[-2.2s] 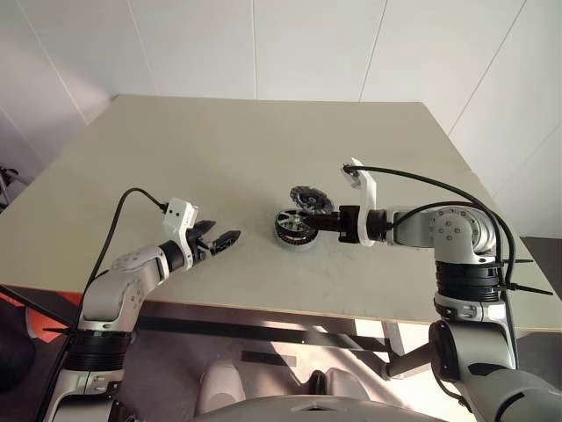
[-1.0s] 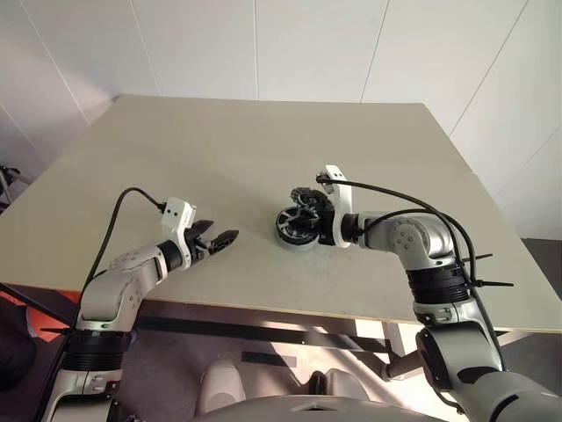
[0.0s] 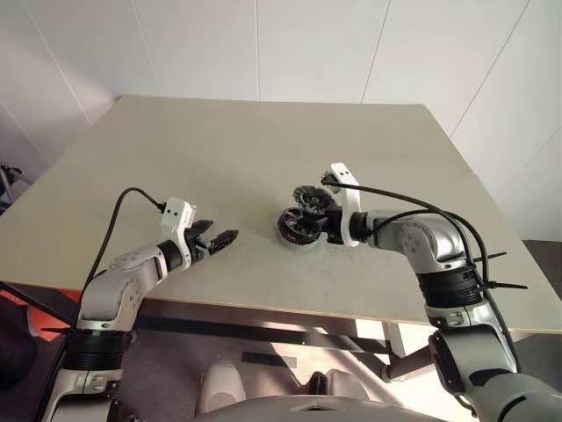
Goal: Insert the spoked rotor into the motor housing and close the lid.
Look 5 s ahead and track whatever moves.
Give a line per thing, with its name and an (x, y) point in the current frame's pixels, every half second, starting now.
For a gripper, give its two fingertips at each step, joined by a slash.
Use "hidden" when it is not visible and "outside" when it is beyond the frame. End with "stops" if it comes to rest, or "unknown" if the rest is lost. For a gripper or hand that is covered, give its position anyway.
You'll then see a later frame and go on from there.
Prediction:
right gripper: (296, 221)/(301, 217) (292, 222)/(298, 218) (288, 223)/(293, 219) (286, 222)/(293, 217) (287, 213)/(295, 210) (293, 221)/(301, 215) (284, 214)/(292, 209) (290, 220)/(299, 215) (296, 227)/(305, 220) stops

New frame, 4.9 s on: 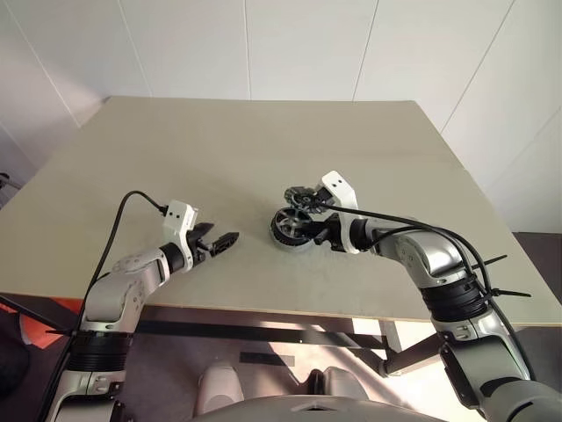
right gripper: (294, 230)/(303, 223) (295, 229)/(304, 222) (297, 228)/(305, 221) (298, 232)/(305, 225) (293, 228)/(303, 222) (291, 225)/(299, 219) (290, 223)/(298, 217) (290, 220)/(298, 214) (290, 216)/(298, 211) (293, 219)/(300, 214) (294, 221)/(302, 216)

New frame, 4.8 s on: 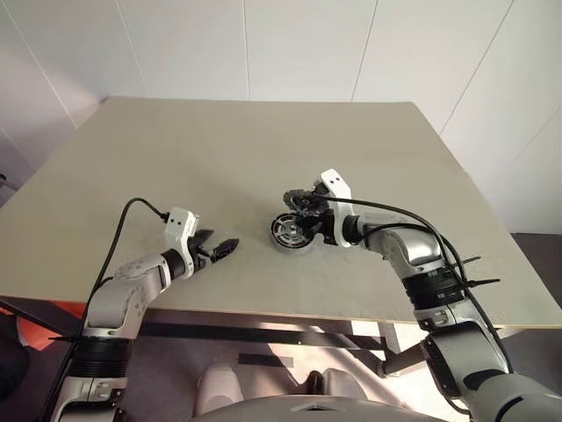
round gray housing lid: (305, 203) (301, 210) (298, 217) (293, 229) stops
left gripper: (240, 239)/(214, 231) (240, 238)/(215, 230) (240, 238)/(215, 229) (241, 237)/(216, 228) (244, 233)/(220, 223) (248, 230)/(223, 218) (250, 229)/(225, 216) (249, 230)/(224, 217) (249, 229)/(224, 217) (253, 225)/(228, 215) (258, 221)/(233, 212)
right gripper: (294, 222)/(301, 216) (295, 221)/(303, 216) (296, 220)/(305, 215) (294, 226)/(305, 220) (291, 229)/(304, 216) (287, 231)/(303, 212) stops

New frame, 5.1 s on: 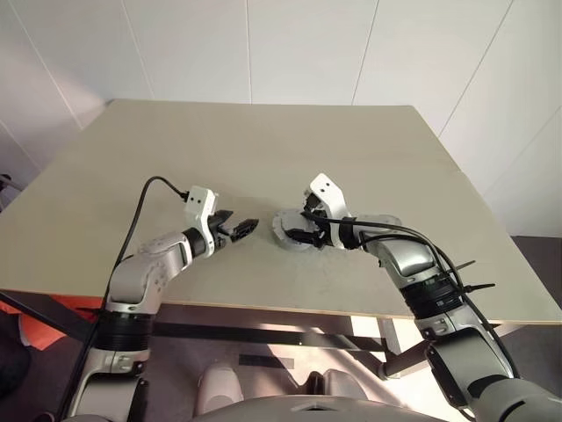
round gray motor housing: (295, 232) (295, 232) (295, 232) (296, 233) (297, 233) (299, 234) (292, 245) (288, 255) stops
round gray housing lid: (295, 229) (295, 228) (296, 228) (297, 228) (298, 229) (299, 229) (292, 240) (288, 251) stops
left gripper: (259, 220)/(234, 212) (274, 214)/(256, 212) (279, 220)/(265, 220) (282, 222)/(268, 222) (283, 224)/(269, 223) (285, 226)/(271, 224) (284, 225)/(270, 224) (283, 225)/(269, 224) (277, 239)/(265, 240) (270, 253)/(261, 255) (249, 249)/(239, 255)
right gripper: (284, 231)/(300, 213) (284, 231)/(301, 212) (284, 230)/(301, 212) (291, 228)/(308, 218) (299, 226)/(317, 225) (308, 223)/(326, 233) (286, 218)/(304, 231) (277, 211)/(294, 225) (287, 213)/(301, 222) (297, 215)/(308, 220) (288, 233)/(302, 212)

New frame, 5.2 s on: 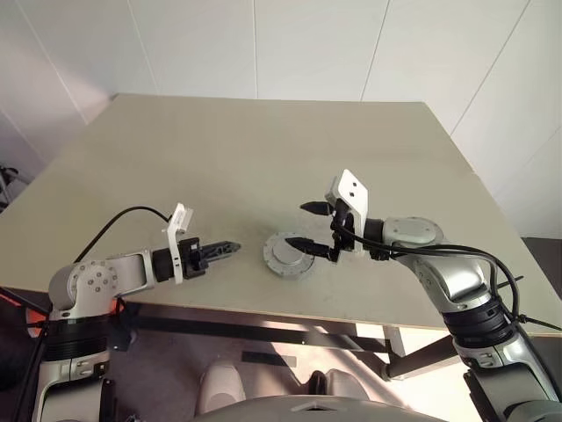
left gripper: (241, 246)/(232, 252) (243, 245)/(233, 252) (244, 244)/(234, 251) (245, 244)/(234, 250) (244, 242)/(234, 248) (243, 240)/(233, 247) (245, 240)/(234, 247) (247, 241)/(236, 247) (257, 239)/(247, 244) (263, 236)/(251, 243) (264, 237)/(252, 243)
right gripper: (284, 240)/(299, 207) (282, 254)/(293, 220) (278, 261)/(288, 226) (275, 266)/(284, 232) (276, 264)/(284, 233) (278, 262)/(284, 233) (279, 261)/(285, 233) (280, 261)/(286, 233) stops

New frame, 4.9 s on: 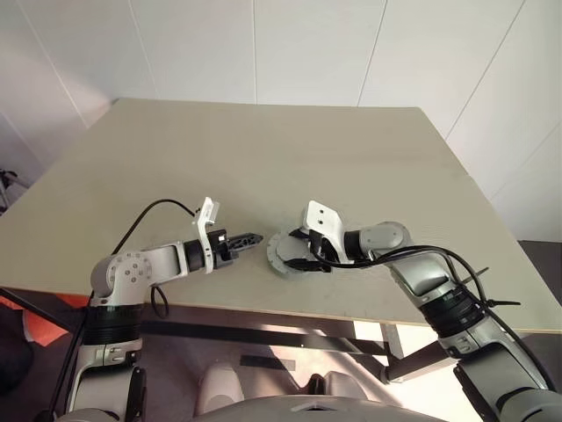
round gray motor housing: (292, 255) (296, 255) (294, 258) (294, 258) (293, 258) (292, 258) (292, 258) (291, 258) (289, 258) (284, 257) (284, 246)
round gray housing lid: (292, 251) (296, 251) (294, 254) (294, 254) (294, 253) (292, 254) (292, 255) (291, 254) (289, 253) (283, 257) (282, 244)
left gripper: (263, 237)/(252, 243) (264, 237)/(253, 243) (258, 233)/(248, 238) (268, 237)/(256, 242) (279, 242)/(265, 246) (278, 244)/(265, 247) (280, 243)/(267, 246) (277, 239)/(263, 244) (270, 240)/(258, 244) (263, 242)/(251, 245) (255, 231)/(242, 235)
right gripper: (283, 262)/(288, 234) (287, 260)/(294, 234) (286, 266)/(291, 236) (286, 264)/(292, 234) (286, 263)/(294, 231) (280, 246)/(289, 213) (311, 246)/(326, 232) (306, 253)/(319, 251) (288, 248)/(301, 251) (287, 243)/(299, 247) (284, 226)/(296, 231)

